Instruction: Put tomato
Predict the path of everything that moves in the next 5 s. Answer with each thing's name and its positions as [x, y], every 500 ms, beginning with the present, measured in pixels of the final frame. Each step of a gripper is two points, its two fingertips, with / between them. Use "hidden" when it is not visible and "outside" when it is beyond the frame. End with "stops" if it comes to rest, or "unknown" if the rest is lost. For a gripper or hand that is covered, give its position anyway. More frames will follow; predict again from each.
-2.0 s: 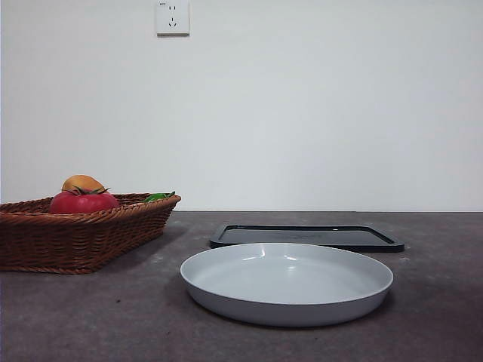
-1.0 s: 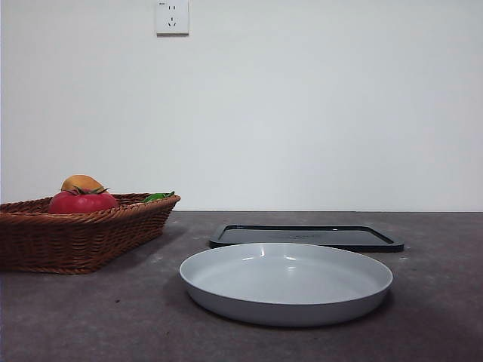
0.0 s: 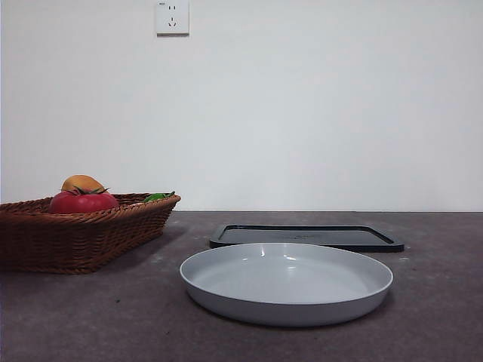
red tomato: [84, 221] [84, 221] [84, 221] [84, 221] [84, 221] [85, 222] [85, 222] [140, 143] [239, 146] [274, 236] [280, 252]
left gripper: outside outside outside [48, 127]/[99, 117] [65, 180]/[113, 176] [66, 200]/[113, 201] [66, 203]/[109, 207] [116, 132]/[162, 126] [211, 138]/[264, 126] [248, 216]/[302, 223] [248, 236]/[306, 245]

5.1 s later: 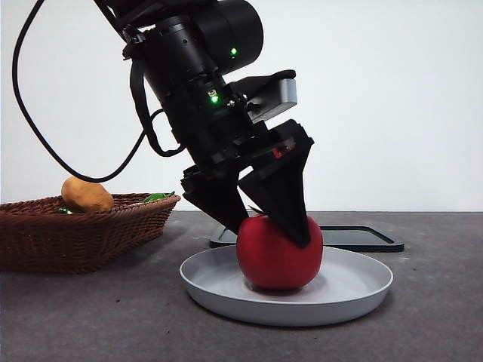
red tomato: [280, 252] [281, 250] [281, 250] [281, 250] [281, 250] [281, 250] [281, 250] [282, 250] [289, 229] [277, 137] [292, 195]
left gripper: [247, 237]/[306, 246] [228, 144]/[286, 128] [61, 73]/[108, 57] [0, 37]/[19, 19] [0, 27]/[19, 8] [0, 27]/[22, 7] [0, 26]/[24, 7] stops
right gripper: outside outside outside outside outside [288, 103]/[341, 141] [249, 194]/[309, 200] [240, 252]/[306, 237] [252, 247]/[313, 224] [246, 147]/[301, 138] [267, 204]/[310, 193]

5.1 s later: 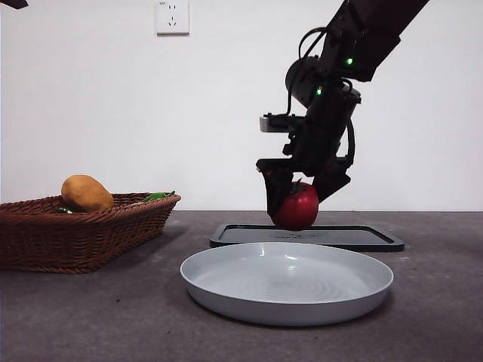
right gripper: [271, 216]/[312, 204] [275, 222]/[318, 214] [277, 189]/[325, 187] [320, 78]/[368, 81] [375, 0]/[420, 4] outside outside outside outside outside outside

